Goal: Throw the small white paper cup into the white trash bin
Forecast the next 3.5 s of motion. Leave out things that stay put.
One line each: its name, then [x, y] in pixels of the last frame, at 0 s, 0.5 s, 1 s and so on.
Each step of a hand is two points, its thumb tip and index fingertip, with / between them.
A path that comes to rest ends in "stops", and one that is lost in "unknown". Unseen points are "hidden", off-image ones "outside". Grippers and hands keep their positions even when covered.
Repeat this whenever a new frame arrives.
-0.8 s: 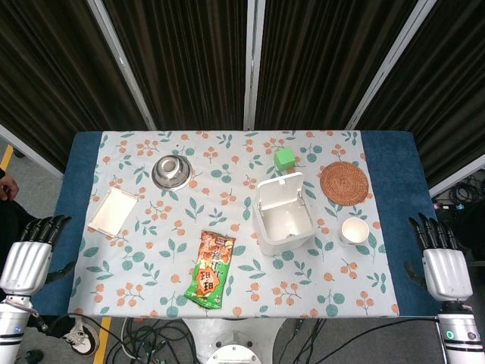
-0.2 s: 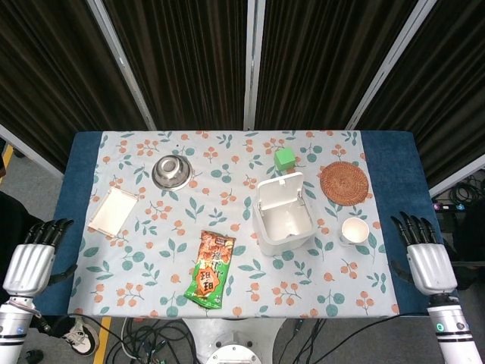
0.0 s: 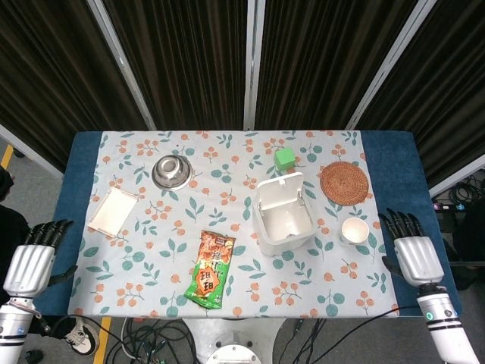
small white paper cup: [354, 231] [354, 231] [354, 231] [355, 229] [352, 224] [327, 213] [288, 216] [275, 223]
right robot hand: [383, 257]/[379, 214] [356, 248]/[346, 208] [347, 247]/[338, 209] [351, 240]/[343, 211] [350, 233]/[343, 210] [324, 224]/[315, 199] [293, 229]/[277, 191] [330, 231]/[326, 185]

